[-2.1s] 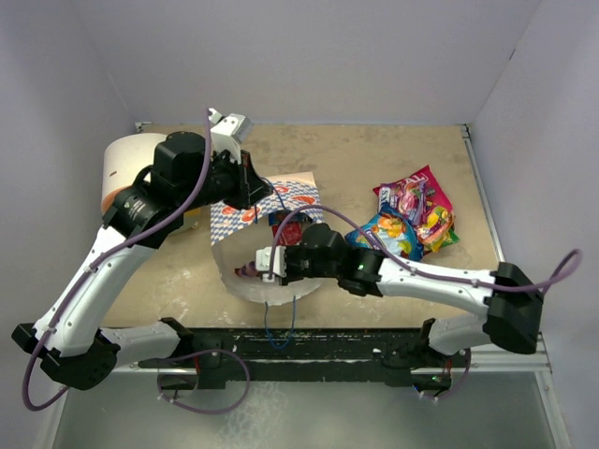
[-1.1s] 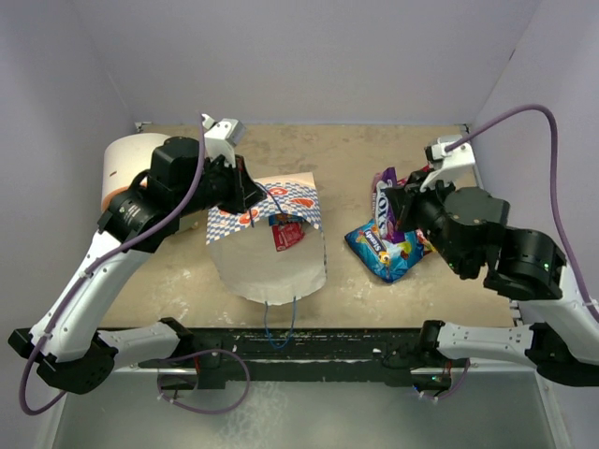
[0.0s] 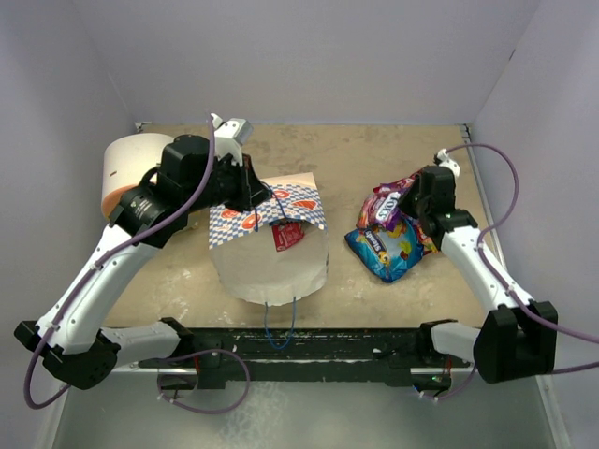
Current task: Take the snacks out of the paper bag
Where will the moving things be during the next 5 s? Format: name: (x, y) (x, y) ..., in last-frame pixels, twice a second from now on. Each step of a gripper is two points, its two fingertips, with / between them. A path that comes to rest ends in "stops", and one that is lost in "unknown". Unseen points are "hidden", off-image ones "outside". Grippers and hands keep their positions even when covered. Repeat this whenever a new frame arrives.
purple Fox's candy bag: (386, 208) (390, 225) (392, 227) stops
robot's left gripper: (271, 193)/(271, 193) (277, 194)/(277, 194) (282, 198)/(282, 198) (284, 199)/(284, 199) (287, 198)/(287, 198) (288, 198)/(288, 198) (289, 185)/(289, 185) (287, 183)/(287, 183) (287, 185)/(287, 185) (285, 189)/(285, 189) (285, 191)/(285, 191)
robot's right gripper: (399, 199)/(399, 199) (415, 229)/(415, 229) (415, 235)/(418, 239) (417, 231)/(435, 250) (399, 237)/(423, 250) (368, 229)/(391, 222) (293, 279)/(310, 248) (270, 276)/(283, 241) (272, 247)/(286, 219) (269, 229)/(281, 204) (258, 217)/(271, 191)

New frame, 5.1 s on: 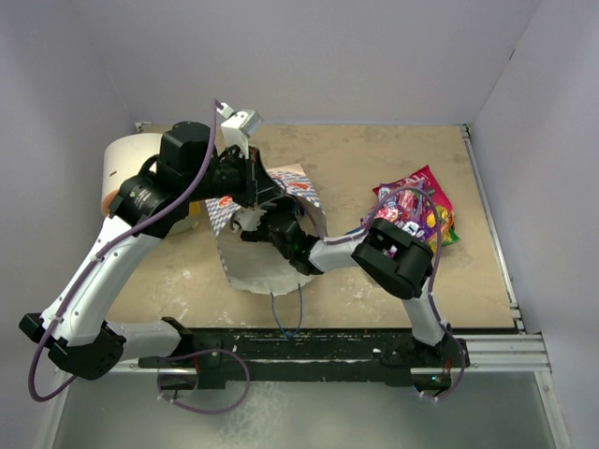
checkered paper bag: (267, 231) (268, 230) (269, 228) (269, 231) (274, 243) (289, 243) (290, 241) (288, 242) (276, 244) (273, 252) (280, 255)
small blue snack packet: hidden hidden (284, 208) (269, 216) hidden (290, 264) (325, 226) (388, 184) hidden hidden (410, 202)
small red snack packet: hidden hidden (281, 228) (276, 233) (281, 242) (294, 247) (287, 250) (286, 250) (279, 250) (273, 253) (279, 251)
robot's left gripper: (285, 192)/(285, 192) (283, 195)/(283, 195) (282, 193)/(282, 193) (281, 186)/(281, 186) (283, 183)/(283, 183) (286, 173)/(286, 173) (276, 183)/(276, 183) (269, 185)/(269, 185) (255, 157)/(255, 157) (300, 187)/(300, 187) (294, 212)/(294, 212)
robot's right gripper: (259, 218)/(273, 192) (270, 212)/(278, 198) (271, 205)/(271, 205) (259, 223)/(259, 223) (269, 263)/(269, 263) (291, 275)/(291, 275) (324, 220)/(324, 220) (411, 174)/(411, 174) (418, 184)/(418, 184) (412, 189)/(412, 189) (405, 192)/(410, 191)

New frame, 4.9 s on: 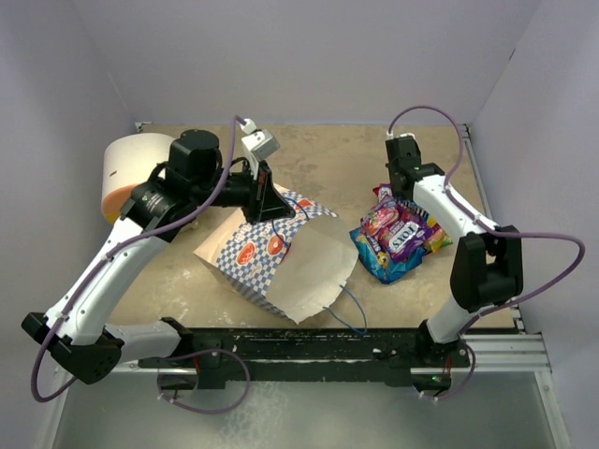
checkered paper bag: (280, 255) (278, 256) (270, 263) (269, 262) (268, 261) (267, 259) (268, 260) (266, 257) stops
small red snack packet: (279, 251) (278, 256) (273, 260) (273, 259) (271, 256) (270, 253) hidden hidden hidden (268, 268) (311, 248)
robot's left gripper: (296, 212)/(296, 212) (284, 225)/(284, 225) (267, 227)/(267, 227) (265, 221)/(265, 221) (261, 222)/(261, 222) (265, 221)/(265, 221) (263, 226)/(263, 226) (262, 228)/(262, 228) (259, 225)/(259, 225) (253, 214)/(253, 214) (260, 208)/(260, 208)
robot's right gripper: (406, 192)/(409, 191) (393, 191)/(412, 188) (337, 257)/(347, 240) (296, 310)/(291, 279) (267, 285)/(266, 257) (253, 271)/(267, 244) (252, 255)/(275, 234) (254, 254)/(271, 241) (257, 255)/(262, 249) (268, 274)/(272, 267) (314, 246)/(320, 238)

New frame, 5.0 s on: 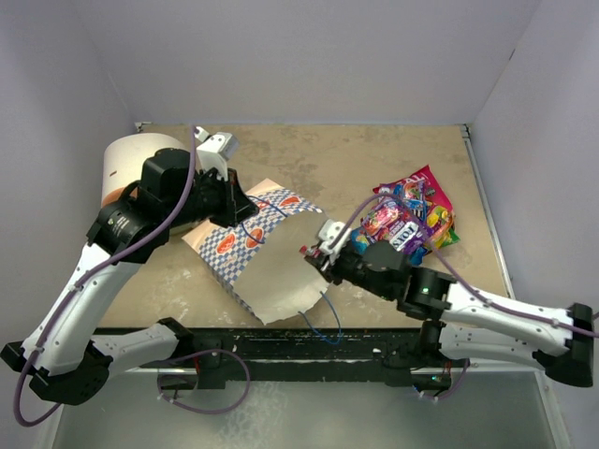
checkered paper bag: (267, 253) (267, 253) (268, 253) (268, 253) (269, 254) (277, 248) (308, 222) (279, 225) stops
small red snack packet: (307, 252) (378, 191) hidden hidden (401, 213) (403, 208) stops
robot's left gripper: (259, 208)/(259, 208) (259, 209)/(259, 209) (261, 210)/(261, 210) (265, 210)/(265, 210) (266, 204)/(266, 204) (290, 174)/(290, 174) (264, 162)/(264, 162) (226, 185)/(245, 184) (190, 203)/(226, 199) (150, 203)/(190, 194) (91, 147)/(136, 147)
robot's right gripper: (305, 256)/(310, 248) (386, 181)/(394, 180) (406, 186)/(412, 186) (399, 205)/(411, 205) (392, 205)/(417, 203) (391, 181)/(427, 181) (401, 175)/(439, 177) (399, 178)/(435, 181) (401, 189)/(437, 192) (403, 190)/(439, 194) (437, 153)/(477, 154)

